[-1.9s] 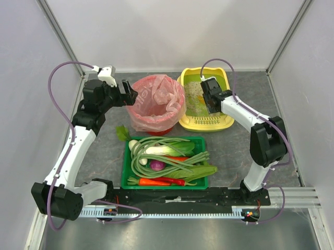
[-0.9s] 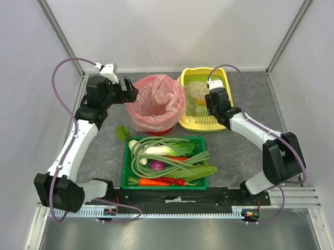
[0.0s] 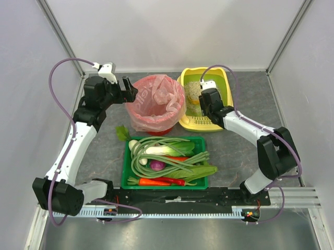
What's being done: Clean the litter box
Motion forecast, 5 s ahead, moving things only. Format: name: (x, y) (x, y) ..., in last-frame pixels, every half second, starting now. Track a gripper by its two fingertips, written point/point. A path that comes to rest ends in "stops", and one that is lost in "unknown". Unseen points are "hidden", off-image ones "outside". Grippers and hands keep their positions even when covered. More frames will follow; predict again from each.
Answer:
orange slotted litter scoop: (197, 98) (195, 97) (197, 96) (204, 93) (202, 95) (201, 98) (201, 99) (200, 96) (202, 94) (203, 98) (201, 104)
robot's right gripper: (206, 108)/(214, 107) (207, 111)/(214, 108) (208, 110)/(216, 107) (215, 102)/(223, 100) (212, 104)/(221, 102) (211, 107)/(219, 104) (212, 109)/(220, 106) (212, 106)/(220, 103) (212, 103)/(221, 101) (215, 108)/(223, 106) (213, 115)/(220, 112)

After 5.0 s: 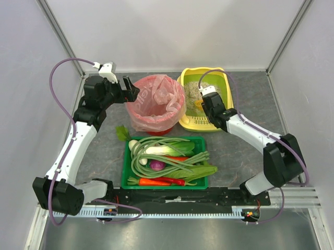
orange slotted litter scoop: (201, 105) (202, 98) (203, 92) (203, 87) (202, 84) (204, 89) (205, 96) (207, 97) (205, 97) (207, 97) (210, 95)
robot's left gripper: (122, 90)/(139, 89) (121, 90)/(138, 90) (121, 89)/(137, 89) (120, 90)/(137, 89) (120, 91)/(137, 90) (120, 96)/(137, 96) (126, 110)/(141, 111) (126, 112)/(141, 115) (124, 113)/(139, 116) (122, 113)/(138, 117) (121, 114)/(137, 118)
robot's right gripper: (213, 115)/(220, 112) (214, 112)/(221, 110) (215, 106)/(222, 105) (213, 99)/(221, 97) (213, 98)/(221, 96) (212, 102)/(221, 100) (216, 116)/(224, 114) (216, 115)/(224, 113) stops

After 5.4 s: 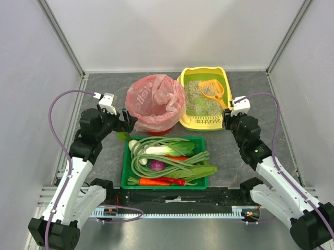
orange slotted litter scoop: (213, 91) (198, 82) (177, 88) (166, 94) (164, 93) (162, 96) (166, 88) (183, 76) (208, 78) (203, 96) (201, 102)
robot's left gripper: (120, 114)/(136, 118) (119, 114)/(135, 117) (118, 114)/(134, 117) (118, 114)/(134, 118) (117, 114)/(134, 118) (117, 114)/(134, 118) (117, 114)/(133, 118) (114, 114)/(132, 117) stops
robot's right gripper: (223, 112)/(231, 110) (214, 102)/(223, 97) (187, 106)/(193, 99) (183, 107)/(188, 100) (178, 104)/(181, 96) (176, 108)/(176, 101) (176, 105)/(178, 98) (204, 94)/(213, 88) (224, 94)/(233, 91) (217, 108)/(225, 104) (212, 110)/(220, 107)

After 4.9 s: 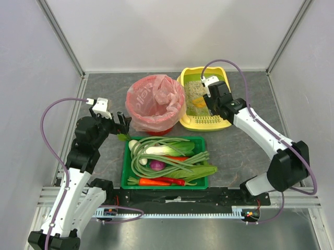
orange slotted litter scoop: (201, 102) (201, 102) (199, 96) (199, 94) (200, 93) (203, 90) (205, 91) (204, 97) (204, 97) (209, 95) (206, 95)
robot's right gripper: (213, 109)/(221, 105) (213, 109)/(220, 106) (209, 107)/(216, 105) (208, 108)/(215, 106) (207, 109)/(215, 107) (212, 104)/(221, 103) (213, 109)/(221, 107) (213, 114)/(221, 112) (214, 115)/(222, 113) (218, 112)/(226, 110) (215, 112)/(223, 111)

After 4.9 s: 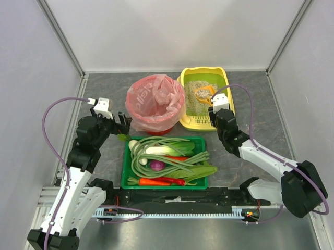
orange slotted litter scoop: (206, 95) (207, 95) (206, 90) (207, 93) (209, 93) (212, 90) (210, 92) (201, 95) (203, 97) (194, 92) (178, 85)
robot's right gripper: (214, 112)/(223, 111) (216, 113)/(224, 111) (215, 106)/(224, 103) (218, 108)/(226, 106) (218, 112)/(226, 111) (219, 111)/(228, 110) (217, 114)/(226, 112) (211, 114)/(219, 112) (215, 114)/(223, 113) (217, 102)/(226, 99) (198, 100)/(206, 93)

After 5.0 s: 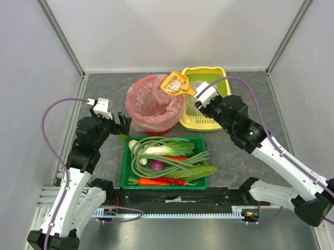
orange slotted litter scoop: (178, 85) (168, 92) (169, 91) (166, 90) (163, 95) (163, 92) (163, 89) (177, 81) (206, 74) (205, 80) (201, 88)
robot's right gripper: (199, 100)/(206, 93) (186, 103)/(190, 95) (183, 103)/(185, 94) (179, 102)/(180, 93) (175, 106)/(174, 99) (175, 106)/(174, 99) (178, 100)/(179, 93) (188, 93)/(193, 86) (217, 87)/(226, 85) (213, 98)/(221, 96) (208, 104)/(216, 103)

